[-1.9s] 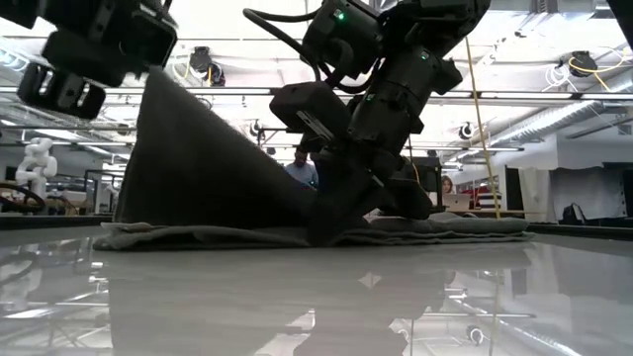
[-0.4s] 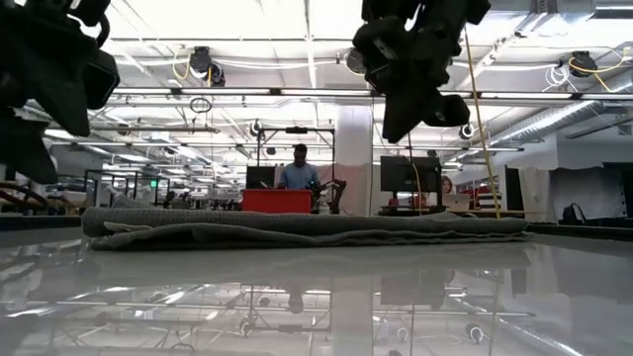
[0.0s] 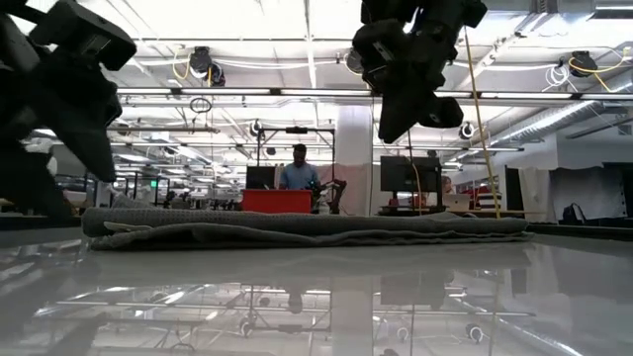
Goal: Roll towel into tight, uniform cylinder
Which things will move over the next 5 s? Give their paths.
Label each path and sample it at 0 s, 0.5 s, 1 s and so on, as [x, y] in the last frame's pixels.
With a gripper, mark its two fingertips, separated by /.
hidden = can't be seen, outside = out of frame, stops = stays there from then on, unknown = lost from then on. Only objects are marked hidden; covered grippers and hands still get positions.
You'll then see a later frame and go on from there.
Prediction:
gray waffle-weave towel: [302, 229] [302, 228] [282, 218] [274, 208] [280, 214] [272, 205] [273, 207] [285, 216] [302, 227] stops
robot's left gripper: [64, 220]/[107, 181] [120, 209]/[122, 207] [154, 139]/[154, 138] [179, 100]/[180, 100] [167, 129]/[167, 129] [191, 69]/[191, 69] [156, 126]/[157, 126] [132, 166]/[136, 163] [138, 138]/[165, 103] [96, 180]/[115, 149] [129, 120]/[140, 80]
robot's right gripper: [382, 137]/[385, 141] [337, 102]/[341, 108] [292, 75]/[297, 85] [243, 220]/[243, 220] [235, 219]/[235, 219] [258, 250]/[258, 250] [260, 255]/[260, 255] [260, 257]/[260, 257] [267, 232]/[267, 232] [283, 220]/[283, 220] [271, 158]/[271, 158]

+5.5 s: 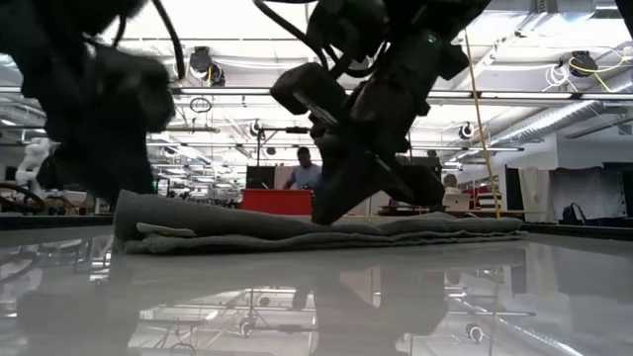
gray waffle-weave towel: [302, 228] [294, 229] [287, 229] [285, 230] [285, 230] [282, 230] [281, 230] [298, 230] [310, 231] [299, 233] [274, 236]
robot's left gripper: [137, 216]/[150, 201] [114, 216]/[128, 194] [162, 143]/[176, 116] [119, 216]/[136, 195] [224, 111]/[242, 87] [255, 130]/[274, 109] [246, 183]/[272, 164] [194, 255]/[225, 243] [138, 221]/[162, 201] [207, 136]/[215, 111] [116, 231]/[114, 219]
robot's right gripper: [316, 223]/[316, 223] [388, 145]/[388, 145] [415, 109]/[415, 109] [433, 119]/[433, 119] [429, 209]/[429, 209] [398, 214]/[398, 214] [416, 227]/[416, 227] [457, 247]/[457, 247] [475, 243]/[475, 243] [452, 158]/[452, 158] [493, 207]/[493, 207]

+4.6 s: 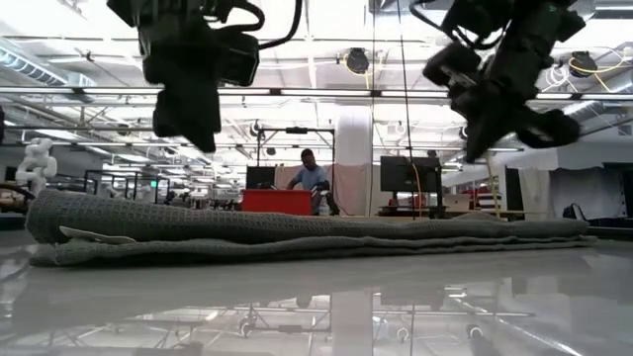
gray waffle-weave towel: [297, 233] [268, 237] [229, 237] [223, 236] stops
robot's left gripper: [206, 151]/[211, 130] [99, 241]/[97, 230] outside [268, 123]/[283, 98] [304, 177]/[312, 166] [358, 189]/[364, 181] [329, 214]/[336, 211] [330, 212]/[342, 204] [338, 203]/[352, 192] [355, 164]/[367, 153] [344, 193]/[361, 175]
robot's right gripper: [470, 163]/[470, 163] [491, 223]/[491, 223] [439, 246]/[439, 246] [412, 214]/[412, 214] [443, 145]/[443, 145] [452, 138]/[452, 138] [463, 158]/[464, 159] [463, 202]/[488, 216] [450, 224]/[476, 237] [447, 237]/[460, 244] [446, 237]/[446, 237]

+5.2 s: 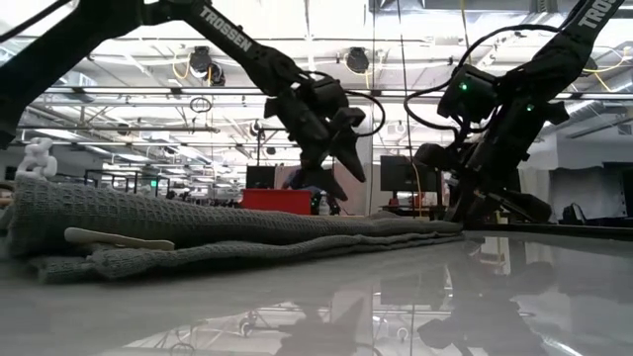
gray waffle-weave towel: [223, 234] [223, 234] [217, 235] [216, 235] [217, 235] [218, 234] [213, 234] [210, 234] [216, 234] [236, 231] [250, 229]
robot's left gripper: [345, 197]/[362, 177] [349, 205]/[362, 191] [358, 205]/[371, 192] [371, 205]/[377, 199] [366, 192]/[367, 191] [348, 203]/[357, 193] [351, 211]/[361, 204] [347, 213]/[349, 212] [347, 194]/[347, 194] [340, 179]/[340, 179] [308, 173]/[310, 171]
robot's right gripper: [446, 237]/[446, 237] [445, 237]/[446, 237] [445, 237]/[446, 237] [446, 237]/[446, 238] [444, 236]/[445, 237] [436, 231]/[436, 231] [426, 224]/[427, 225] [420, 219]/[420, 219] [402, 201]/[402, 202] [397, 192]/[397, 192] [394, 202]/[394, 202]

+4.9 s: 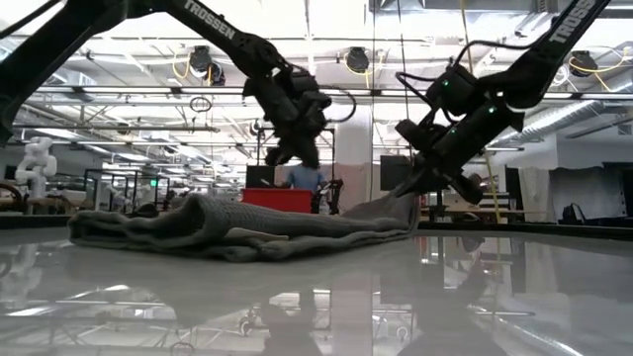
gray waffle-weave towel: [249, 228] [255, 229] [261, 229] [265, 229] [272, 231] [292, 232] [307, 232] [316, 237] [348, 239] [366, 238] [374, 239]
robot's left gripper: [317, 166]/[318, 164] [264, 194]/[266, 191] [244, 177]/[246, 173] [240, 208]/[243, 203] [220, 238]/[225, 234] [236, 239]/[244, 232] [254, 162]/[261, 152] [185, 228]/[189, 219] [249, 187]/[256, 170] [214, 74]/[216, 52] [124, 162]/[121, 147]
robot's right gripper: [398, 198]/[398, 198] [382, 195]/[388, 198] [398, 183]/[414, 191] [388, 192]/[399, 197] [391, 230]/[392, 230] [382, 227]/[382, 227] [388, 179]/[389, 179] [383, 163]/[383, 163] [424, 154]/[424, 154] [471, 102]/[471, 102] [390, 249]/[390, 249]

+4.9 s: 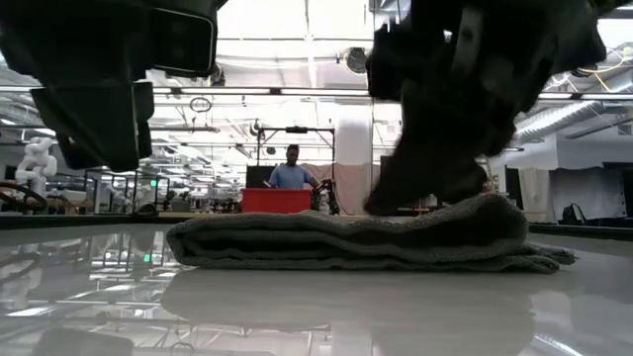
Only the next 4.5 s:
gray waffle-weave towel: [366, 238] [405, 244] [405, 247] [405, 251] [404, 251] [392, 248] [381, 245] [374, 245] [351, 238] [336, 233]
robot's left gripper: [126, 163]/[124, 149] [144, 106]/[133, 85] [205, 90]/[121, 28] [238, 136]/[139, 139] [246, 169]/[165, 182] [260, 193]/[165, 212] [230, 242]/[115, 271] [234, 239]/[120, 266] [260, 213]/[184, 227] [154, 160]/outside
robot's right gripper: [370, 214]/[370, 214] [401, 160]/[401, 160] [626, 200]/[512, 194] outside/[511, 242] [624, 297]/[467, 202] [548, 257]/[418, 173] outside/[447, 175] [597, 295]/[416, 199] [523, 276]/[455, 242] [485, 260]/[481, 258]

